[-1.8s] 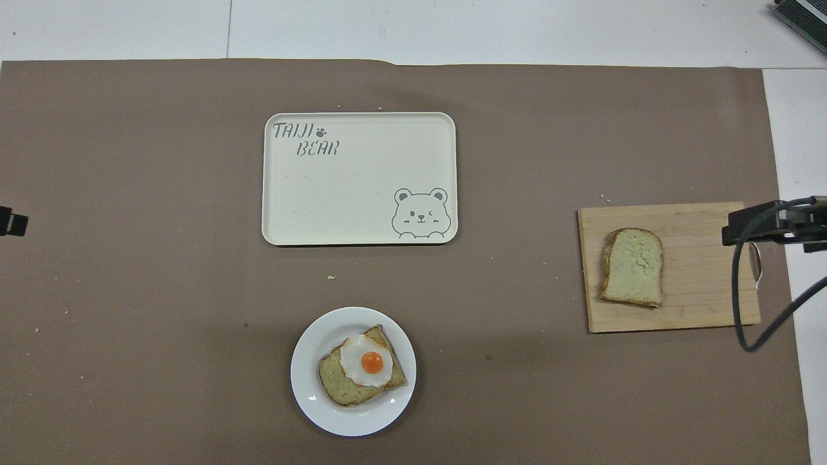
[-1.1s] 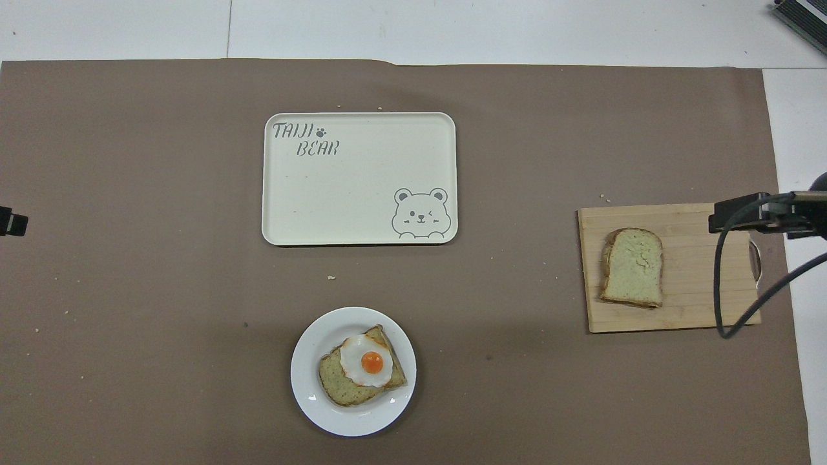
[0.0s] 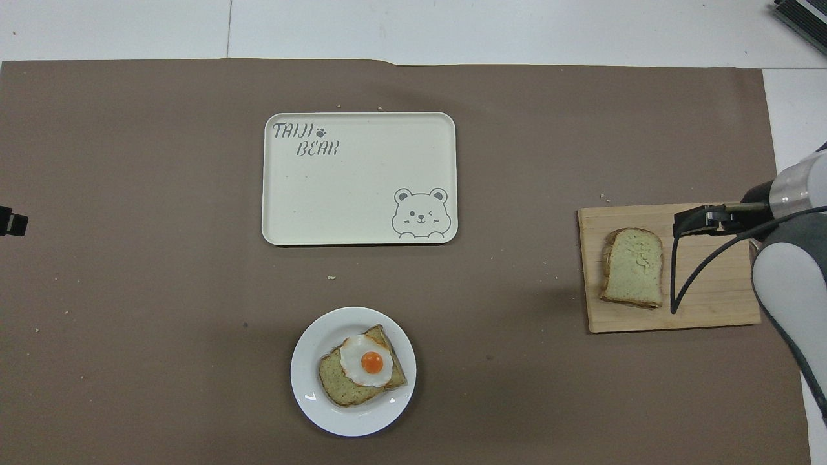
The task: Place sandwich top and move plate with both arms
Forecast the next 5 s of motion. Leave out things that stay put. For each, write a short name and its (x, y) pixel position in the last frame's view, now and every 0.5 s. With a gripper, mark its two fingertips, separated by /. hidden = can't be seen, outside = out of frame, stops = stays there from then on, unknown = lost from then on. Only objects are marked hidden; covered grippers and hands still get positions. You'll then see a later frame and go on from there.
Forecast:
plain bread slice: (633, 267) (633, 267) (633, 267) (633, 267) (633, 267) (633, 266) (632, 262) (615, 263) (583, 266) (490, 280) (401, 317)
robot's right gripper: (738, 232)/(678, 230) (709, 241)/(657, 241) (676, 239)/(630, 239) (678, 265)/(637, 262) (661, 268)/(636, 267) (656, 268)/(644, 267) (654, 261)/(649, 261) (660, 247)/(654, 247) (612, 261)/(606, 262) (511, 276)/(505, 277) (414, 324)/(407, 325)

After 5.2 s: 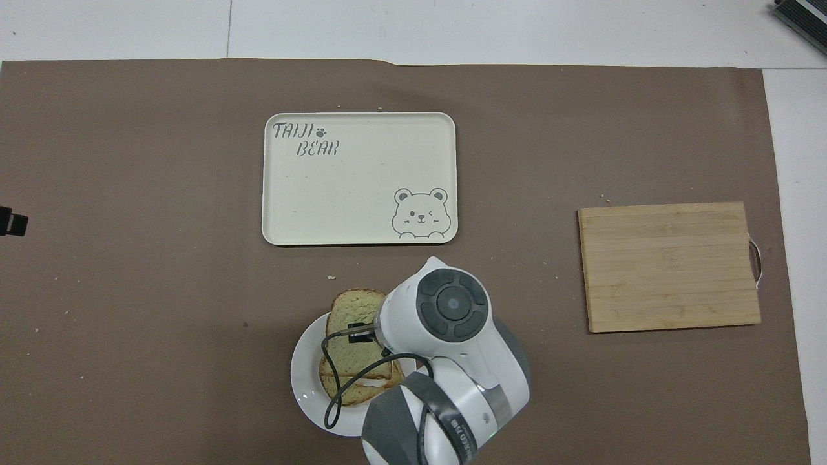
plain bread slice: (359, 335) (349, 363) stops
robot's left gripper: (16, 224)/outside (16, 224)/outside (16, 224)/outside (16, 225)/outside (16, 227)/outside (25, 230)/outside (71, 241)/(0, 226) (167, 255)/(116, 247) (246, 287)/(205, 284) (280, 341)/(249, 333) (297, 361)/(278, 356)
robot's right gripper: (386, 332)/(379, 333) (374, 361)/(367, 362) (382, 354)/(358, 357) (440, 314)/(387, 318) (522, 263)/(464, 260) (612, 226)/(542, 221) (757, 215)/(679, 194) (824, 231)/(745, 218) (817, 243)/(742, 228) (808, 235)/(735, 220) (803, 236)/(730, 223)

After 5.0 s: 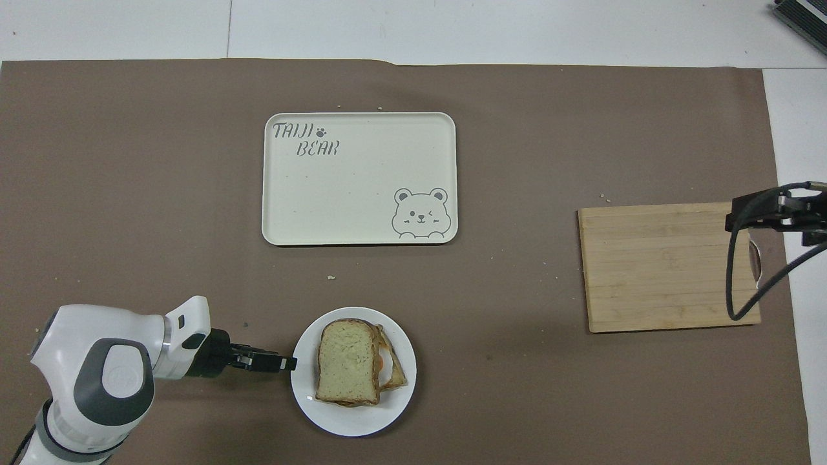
plain bread slice: (349, 362) (350, 362) (354, 366) (350, 360) (342, 343) (331, 311) (323, 279) (317, 245) (313, 227) (315, 205) (330, 171)
round white plate: (353, 371) (353, 371) (358, 374) (354, 367) (348, 352) (338, 320) (332, 288) (327, 253) (324, 235) (326, 212) (339, 177)
toast slice with egg: (362, 368) (363, 369) (368, 372) (363, 364) (357, 347) (349, 314) (344, 281) (339, 244) (336, 224) (338, 202) (350, 168)
fried egg: (366, 360) (367, 361) (372, 364) (367, 356) (361, 339) (352, 307) (346, 274) (341, 238) (337, 218) (339, 195) (352, 162)
robot's left gripper: (295, 361)/(275, 355) (313, 366)/(303, 365) (317, 377)/(316, 376) (314, 371)/(313, 371) (304, 356)/(304, 356) (289, 324)/(289, 324) (289, 299)/(288, 299) (284, 269)/(284, 270) (282, 256)/(282, 256) (280, 239)/(280, 240) (300, 202)/(299, 203)

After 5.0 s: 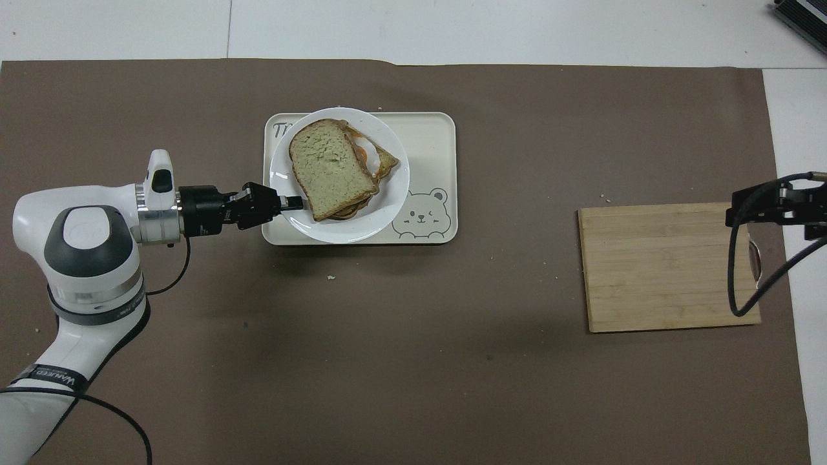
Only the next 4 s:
plain bread slice: (331, 169) (339, 150) (354, 144) (356, 153) (355, 160) stops
round white plate: (340, 176) (347, 156) (360, 150) (359, 160) (359, 167) stops
toast slice with egg: (350, 167) (358, 148) (372, 143) (370, 154) (369, 163) stops
fried egg: (353, 160) (360, 141) (373, 136) (371, 147) (370, 156) stops
robot's left gripper: (301, 200)/(301, 201) (309, 183)/(308, 184) (324, 173)/(324, 174) (324, 175)/(324, 176) (327, 182)/(319, 187) (303, 169)/(271, 176) (200, 164)/(147, 154) (101, 203)/(30, 185) (65, 258)/outside

